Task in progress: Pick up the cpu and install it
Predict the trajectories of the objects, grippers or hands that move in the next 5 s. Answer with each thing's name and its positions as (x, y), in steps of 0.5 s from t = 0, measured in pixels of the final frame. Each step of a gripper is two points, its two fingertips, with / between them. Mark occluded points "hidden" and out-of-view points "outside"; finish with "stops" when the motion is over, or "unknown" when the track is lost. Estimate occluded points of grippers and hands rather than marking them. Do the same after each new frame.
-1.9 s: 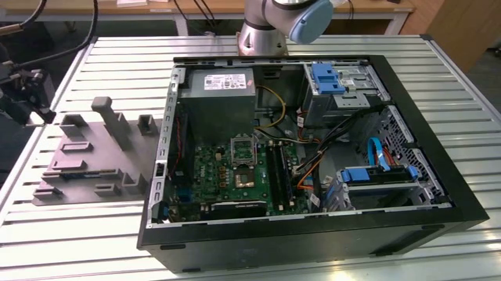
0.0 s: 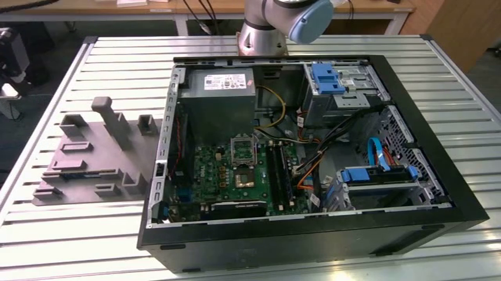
square silver CPU: (9, 91) (8, 90) (7, 89) (6, 88) (7, 87) (10, 87) (12, 87) (14, 87) (16, 87) (18, 87) (20, 87)
gripper: (29, 98)/(5, 100) (27, 96)/(3, 98) (27, 96)/(3, 98) (27, 96)/(3, 98) (30, 96)/(5, 98) (33, 96)/(8, 97) (35, 96)/(10, 97) (36, 96)/(11, 97) (38, 95)/(13, 97) stops

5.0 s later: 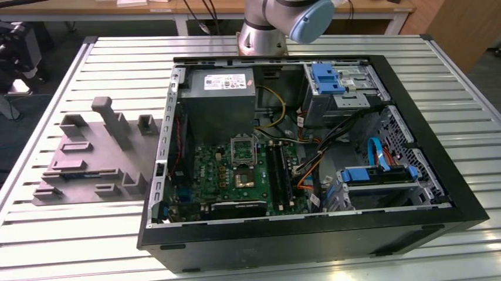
square silver CPU: (20, 87) (24, 87) (26, 87) (28, 87) (31, 86) (33, 86) (36, 86) (38, 86) (41, 86) (45, 86) (49, 86)
gripper: (42, 95)/(17, 97) (44, 95)/(20, 97) (47, 95)/(23, 97) (49, 95)/(24, 96) (51, 95)/(27, 96) (53, 95)/(29, 96) (55, 94)/(31, 96) (58, 94)/(34, 96) (62, 94)/(38, 96) (65, 94)/(41, 96) (69, 94)/(45, 95)

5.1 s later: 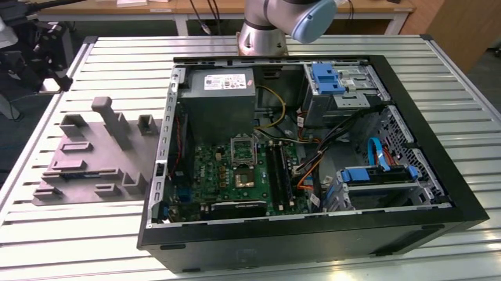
square silver CPU: (50, 86) (56, 86) (59, 85) (62, 85) (65, 85) (67, 85) (69, 85) (72, 85) (75, 85) (78, 85) (82, 85)
gripper: (70, 94)/(45, 95) (76, 93)/(51, 95) (79, 93)/(54, 95) (82, 93)/(57, 95) (84, 93)/(60, 94) (86, 93)/(62, 94) (88, 93)/(64, 94) (91, 93)/(67, 94) (94, 92)/(70, 94) (98, 92)/(74, 94) (101, 92)/(77, 94)

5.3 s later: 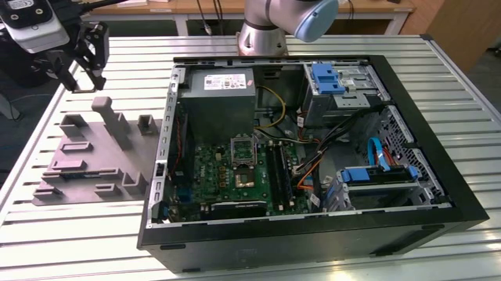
square silver CPU: (84, 85) (88, 85) (92, 85) (97, 85) (101, 85) (104, 86) (107, 86) (112, 86) (119, 86) (128, 85) (136, 85)
gripper: (103, 92)/(79, 94) (107, 92)/(83, 93) (111, 91)/(87, 93) (116, 91)/(92, 93) (120, 91)/(97, 93) (121, 92)/(98, 93) (123, 93)/(99, 94) (129, 93)/(105, 94) (137, 92)/(113, 94) (146, 92)/(122, 93) (154, 91)/(130, 93)

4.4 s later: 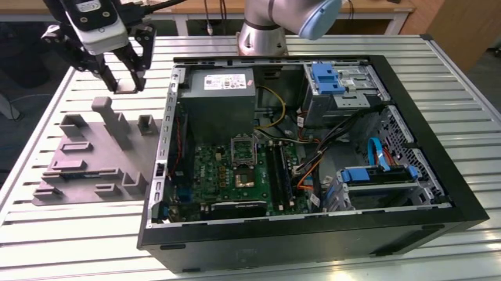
square silver CPU: (126, 85) (134, 85) (142, 85) (150, 85) (157, 84) (164, 84) (171, 84) (177, 84) (184, 84) (190, 84) (198, 83)
gripper: (144, 92)/(120, 93) (152, 92)/(129, 93) (160, 91)/(136, 92) (167, 91)/(143, 92) (174, 90)/(151, 92) (181, 90)/(158, 91) (188, 90)/(165, 91) (194, 89)/(171, 91) (199, 89)/(176, 90) (206, 89)/(183, 90) (213, 89)/(190, 90)

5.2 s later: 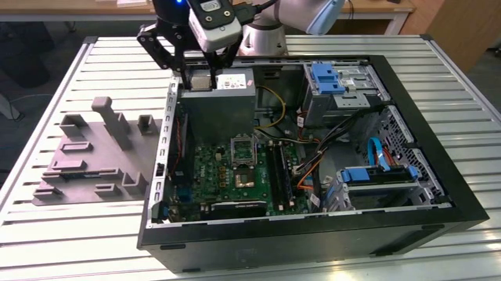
square silver CPU: (201, 83) (208, 83) (214, 83) (219, 82) (224, 82) (229, 82) (231, 84) (234, 85) (236, 87) (242, 87) (245, 87)
gripper: (216, 88)/(193, 90) (223, 88)/(200, 89) (230, 88)/(207, 89) (235, 87)/(212, 89) (242, 87)/(219, 88) (243, 87)/(220, 88) (243, 87)/(220, 89) (243, 91)/(220, 92) (247, 92)/(224, 93) (256, 91)/(233, 93) (258, 91)/(235, 92)

